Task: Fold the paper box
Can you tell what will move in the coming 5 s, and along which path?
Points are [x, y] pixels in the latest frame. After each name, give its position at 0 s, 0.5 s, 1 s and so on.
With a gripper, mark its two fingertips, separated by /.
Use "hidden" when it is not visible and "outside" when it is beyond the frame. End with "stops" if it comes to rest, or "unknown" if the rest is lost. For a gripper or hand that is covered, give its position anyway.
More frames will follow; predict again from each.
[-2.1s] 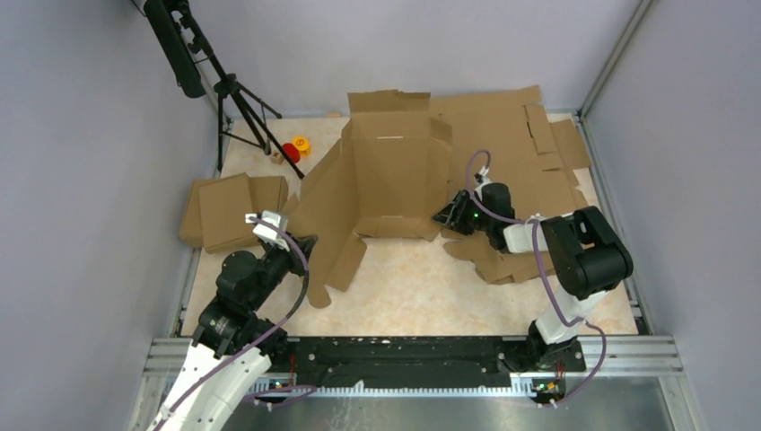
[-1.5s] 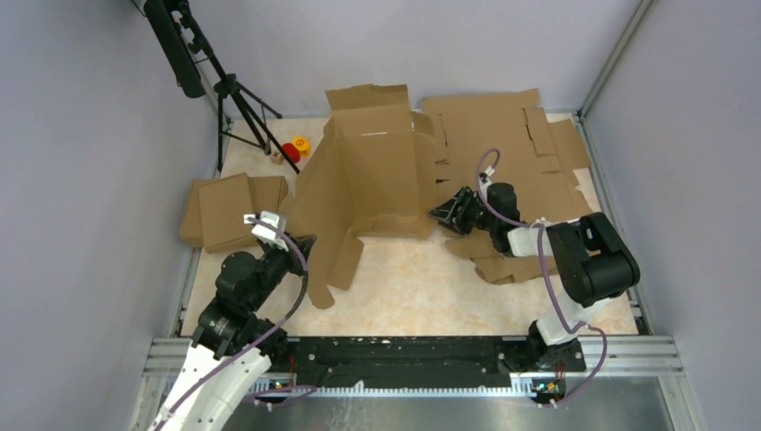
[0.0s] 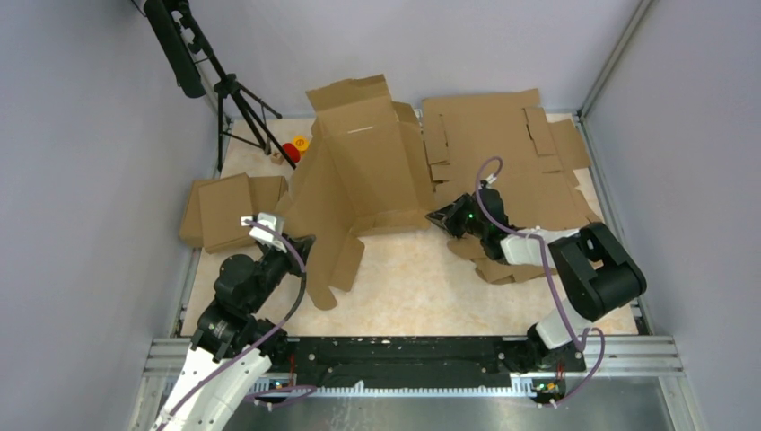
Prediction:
brown cardboard box: [354, 183] [355, 181] [360, 182] [362, 180] [360, 183] [362, 189] [365, 191] stops
robot's right gripper: [427, 215]/[428, 216] [433, 206]/[433, 207] [438, 209]/[438, 210] [434, 206]/[433, 207] [421, 212]/[421, 212] [406, 220]/[407, 222] [412, 214]/[417, 223] [425, 214]/[440, 221] [427, 214]/[450, 213] [420, 196]/[427, 195] [418, 203]/[419, 203]

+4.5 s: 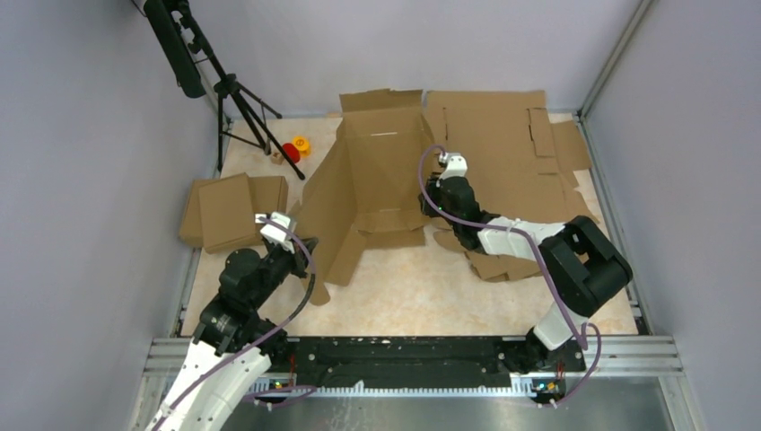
brown cardboard box: [365, 192] [368, 193] [384, 193] [388, 193] [388, 196] [389, 197] stops
robot's left gripper: [317, 239]/[317, 239] [320, 237]/[320, 237] [337, 234]/[337, 234] [340, 233]/[340, 233] [344, 241]/[344, 241] [342, 238]/[342, 238] stops
robot's right gripper: [420, 196]/[426, 195] [419, 204]/[420, 204] [432, 219]/[432, 219] [430, 232]/[430, 232] [435, 233]/[435, 233] [431, 230]/[441, 230] [426, 236]/[449, 233] [434, 242]/[461, 234] [459, 198]/[490, 193] [498, 150]/[519, 162] [477, 183]/[484, 191]

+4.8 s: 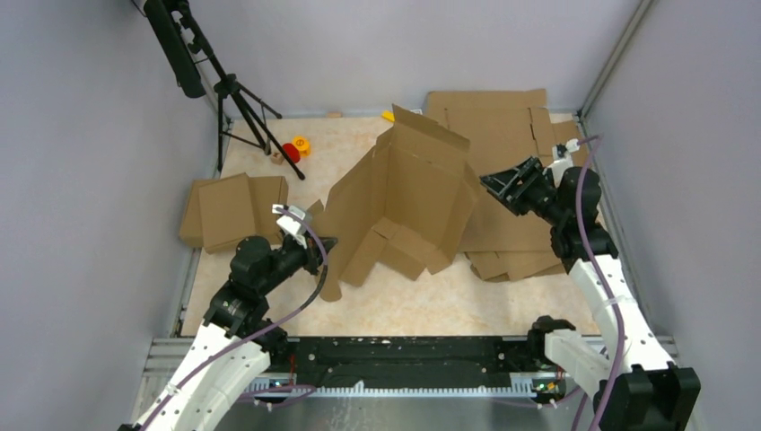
brown cardboard box: [394, 200] [392, 200] [392, 199] [392, 199] [392, 198] [391, 199] [389, 200] [385, 201] [385, 201] [382, 203] [376, 207]
robot's left gripper: [337, 239]/[337, 239] [337, 239]/[337, 239] [338, 240]/[338, 240] [348, 243]/[348, 243] [347, 250]/[354, 258] [331, 245]/[347, 257] [286, 223]/[320, 237] [277, 171]/[311, 178] [330, 133]/[341, 132] [366, 134]/[366, 134] [365, 151]/[374, 149]
robot's right gripper: [481, 177]/[489, 187] [461, 193]/[469, 200] [451, 188]/[458, 193] [441, 178]/[449, 183] [443, 176]/[452, 181] [447, 196]/[456, 197] [446, 205]/[456, 205] [445, 206]/[456, 205] [445, 206]/[455, 205] [443, 205]/[453, 204] [440, 201]/[450, 200]

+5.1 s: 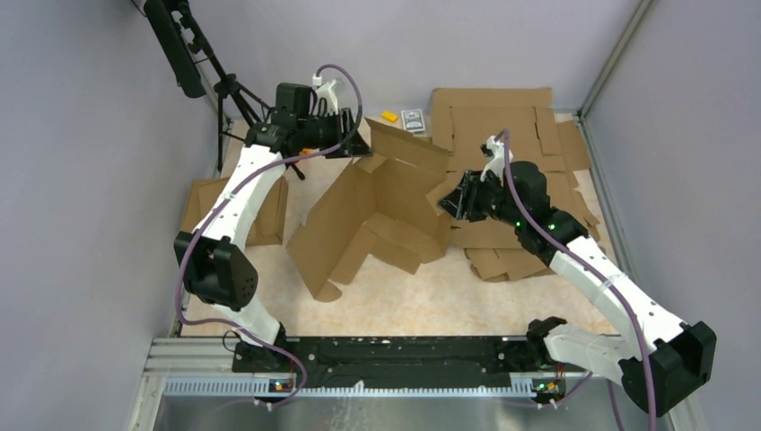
robot's left gripper: [362, 152]/[371, 152] [362, 161]/[369, 160] [358, 162]/[367, 158] [355, 163]/[363, 157] [354, 165]/[363, 159] [354, 166]/[364, 159] [351, 168]/[364, 160] [352, 173]/[363, 165] [350, 176]/[361, 168] stops
robot's right gripper: [439, 201]/[450, 200] [431, 190]/[443, 190] [430, 174]/[442, 178] [422, 165]/[437, 175] [419, 181]/[447, 184] [436, 166]/[460, 172] [448, 183]/[470, 186] [428, 191]/[437, 194] [428, 176]/[436, 181] [421, 171]/[428, 180] [421, 168]/[429, 179]

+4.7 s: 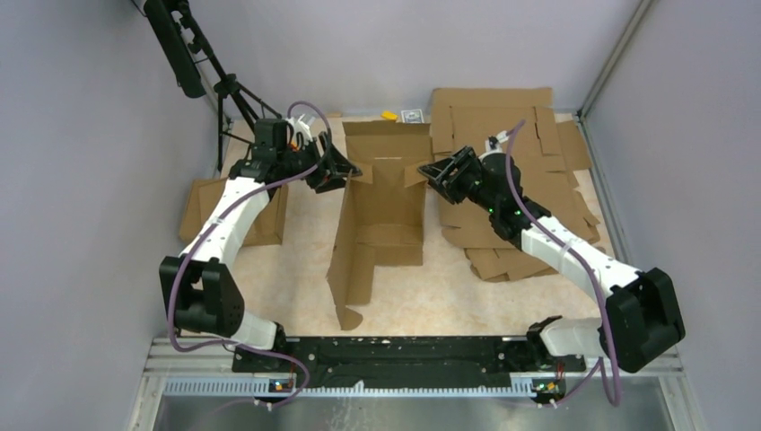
brown cardboard box: [379, 215] [379, 217] [380, 220] [378, 222] [375, 224] [373, 225] [371, 226] [371, 226] [371, 226] [370, 231] [370, 237]
robot's left gripper: [350, 182]/[361, 172] [351, 182]/[362, 171] [348, 181]/[361, 169] [340, 180]/[353, 169] [341, 180]/[346, 175] [331, 186]/[345, 176] [320, 187]/[339, 176] [305, 175]/[325, 165] [311, 132]/[328, 119] [327, 150]/[335, 143] [330, 172]/[335, 168]

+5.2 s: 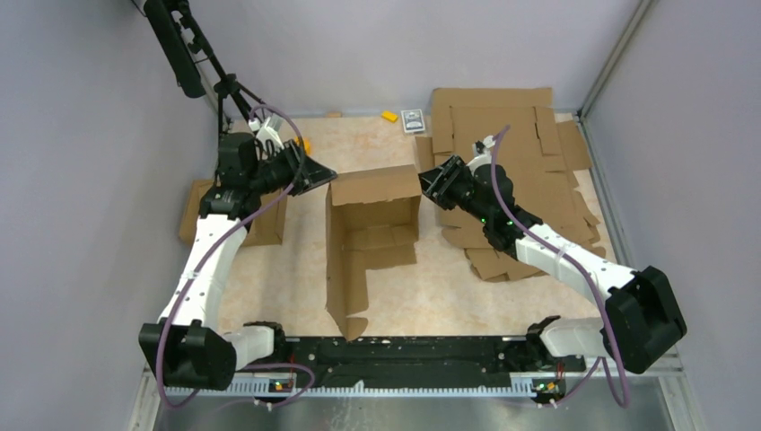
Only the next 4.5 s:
brown cardboard box: [370, 239] [367, 240] [365, 242] [366, 242] [361, 242] [354, 244] [353, 242] [346, 234] [333, 222] [331, 224]
robot's left gripper: [331, 176]/[335, 173] [334, 176]/[337, 173] [333, 175]/[336, 173] [333, 175]/[336, 173] [333, 175]/[336, 173] [333, 175]/[335, 173] [328, 180]/[340, 171] [326, 160]/[339, 151] [321, 158]/[337, 151] [297, 123]/[319, 118]
robot's right gripper: [409, 178]/[417, 185] [411, 179]/[418, 187] [414, 177]/[420, 188] [424, 174]/[428, 188] [413, 170]/[420, 190] [404, 175]/[413, 188] [404, 180]/[412, 190] [404, 180]/[412, 190] [399, 177]/[408, 187] [396, 175]/[405, 185]

